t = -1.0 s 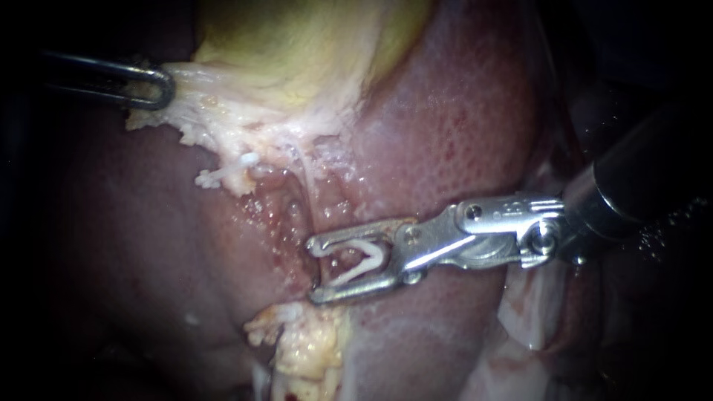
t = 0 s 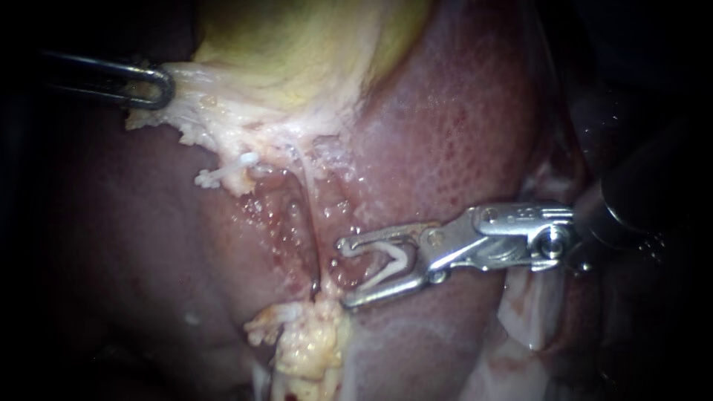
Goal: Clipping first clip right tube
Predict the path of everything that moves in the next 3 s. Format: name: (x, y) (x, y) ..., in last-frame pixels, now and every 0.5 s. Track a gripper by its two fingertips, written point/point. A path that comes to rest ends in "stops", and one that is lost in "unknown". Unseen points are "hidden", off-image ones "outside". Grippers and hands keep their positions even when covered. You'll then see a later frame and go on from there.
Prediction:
white surgical clip: (374, 266) (355, 262) (333, 265) (320, 275) (316, 294) stops
right gripper: (336, 246)/(343, 303) (320, 241)/(323, 298) (298, 244)/(299, 300) (288, 252)/(285, 309) (279, 270)/(280, 331) (274, 282)/(276, 322) (269, 292)/(271, 308)

